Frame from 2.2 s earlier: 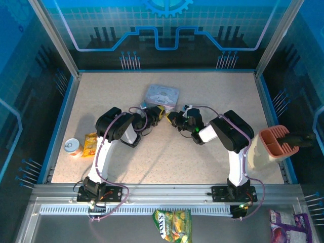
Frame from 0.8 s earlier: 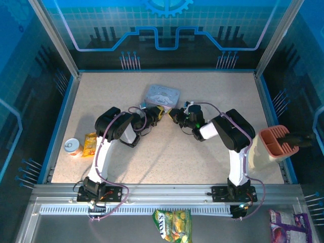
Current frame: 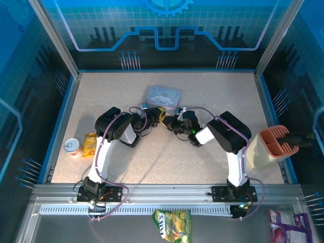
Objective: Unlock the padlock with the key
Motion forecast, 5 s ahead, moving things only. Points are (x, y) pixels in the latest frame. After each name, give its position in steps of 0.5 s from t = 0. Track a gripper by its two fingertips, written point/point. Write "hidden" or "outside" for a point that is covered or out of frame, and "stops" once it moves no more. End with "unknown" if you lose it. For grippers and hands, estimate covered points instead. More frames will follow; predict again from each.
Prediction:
robot's right gripper: (161, 121)/(161, 121) (170, 123)/(170, 123) (168, 125)/(168, 125) (168, 125)/(168, 125) (171, 126)/(171, 126) (174, 118)/(174, 118) (178, 119)/(178, 119) (179, 123)/(179, 123) (171, 129)/(171, 129) (171, 124)/(171, 124) (171, 124)/(171, 124)

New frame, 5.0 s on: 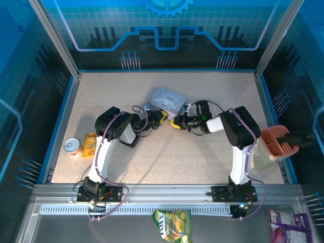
robot's right gripper: (171, 124)/(171, 124) (170, 122)/(170, 122) (174, 119)/(174, 119) (176, 119)/(176, 119) (174, 126)/(174, 126) (170, 123)/(170, 123) stops

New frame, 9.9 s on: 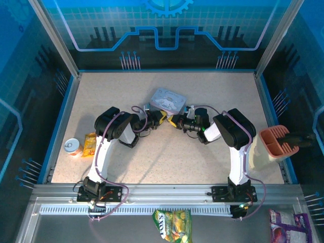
robot's right gripper: (169, 120)/(169, 120) (169, 119)/(169, 119) (168, 118)/(168, 118) (167, 117)/(167, 117) (172, 122)/(173, 126) (170, 121)/(172, 123) (168, 118)/(170, 120) (168, 119)/(168, 120) (166, 118)/(166, 118) (171, 121)/(174, 123) (163, 127)/(169, 121)

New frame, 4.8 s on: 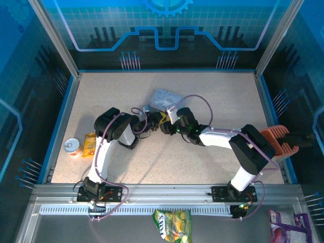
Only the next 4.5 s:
light blue tin box: (167, 104) (168, 103) (169, 101) (171, 99) (171, 94) (171, 89) (162, 99) (159, 101) stops
small black padlock: (165, 119) (166, 116) (168, 113) (170, 109) (175, 103) (180, 98) hidden (194, 95) stops
small silver key on ring: hidden hidden hidden (170, 112) (174, 107) (179, 101) hidden (200, 93) stops
robot's left gripper: (165, 118)/(166, 117) (166, 118)/(166, 117) (165, 119)/(165, 118) (155, 127)/(156, 120) (152, 104)/(160, 98) (155, 88)/(167, 85) (151, 107)/(163, 103) (129, 109)/(145, 111) (106, 116)/(124, 116) (106, 113)/(122, 113)
robot's right gripper: (161, 124)/(167, 120) (164, 126)/(169, 120) (166, 124)/(166, 124) (170, 122)/(170, 122) (172, 113)/(172, 114) (176, 104)/(176, 104) (187, 93)/(188, 96) (181, 105)/(197, 105) (213, 111)/(231, 112) (217, 119)/(234, 120)

